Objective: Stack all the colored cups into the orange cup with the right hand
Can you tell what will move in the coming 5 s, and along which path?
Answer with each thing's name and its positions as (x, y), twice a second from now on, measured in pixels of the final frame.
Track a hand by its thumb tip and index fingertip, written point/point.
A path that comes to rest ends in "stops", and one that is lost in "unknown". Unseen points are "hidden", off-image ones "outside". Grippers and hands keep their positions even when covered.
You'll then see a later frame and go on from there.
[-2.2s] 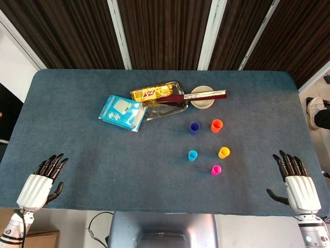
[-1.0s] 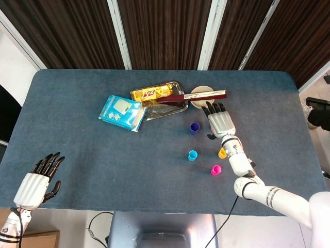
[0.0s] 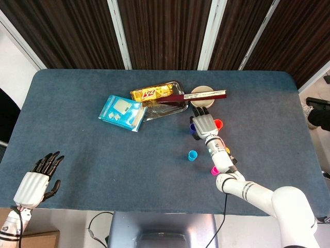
dark blue cup: (194, 129) (202, 123) (219, 115) (221, 120) (217, 123) stops
yellow cup: (224, 152) (224, 152) (224, 152) (224, 152) (224, 152) (224, 152) (224, 152) (224, 152) (224, 148) (224, 117) (219, 120)
right robot hand: (193, 133)/(191, 122) (201, 128)/(199, 117) (218, 120)/(217, 109) (220, 125)/(220, 114) (217, 127)/(215, 112) (223, 140)/(217, 118) (229, 160)/(221, 139) (226, 158)/(221, 146) (225, 152)/(222, 141) (224, 122)/(224, 111) (220, 125)/(219, 113)

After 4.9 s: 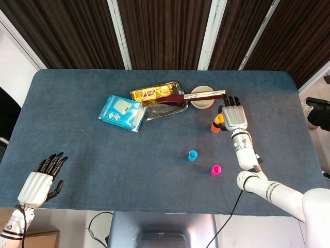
light blue cup: (192, 156) (192, 156) (192, 156) (192, 156) (192, 156) (195, 147) (207, 127) (219, 119) (217, 123) stops
right robot hand: (220, 124)/(220, 113) (220, 127)/(219, 115) (209, 139)/(203, 114) (196, 161)/(187, 142) (194, 162)/(189, 150) (195, 151)/(193, 141) (207, 132)/(206, 121) (218, 123)/(218, 111) (219, 126)/(218, 111) (215, 135)/(211, 112) (219, 178)/(207, 157)

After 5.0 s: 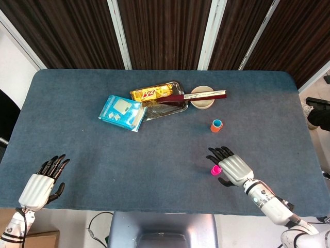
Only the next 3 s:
pink cup: (216, 170) (216, 169) (215, 170) (214, 165) (216, 147) (222, 118) (219, 121)
right robot hand: (219, 178)/(207, 157) (219, 174)/(211, 160) (217, 174)/(211, 164) (215, 169)/(211, 159) (216, 152)/(214, 142) (221, 122)/(221, 112) (219, 125)/(219, 115)

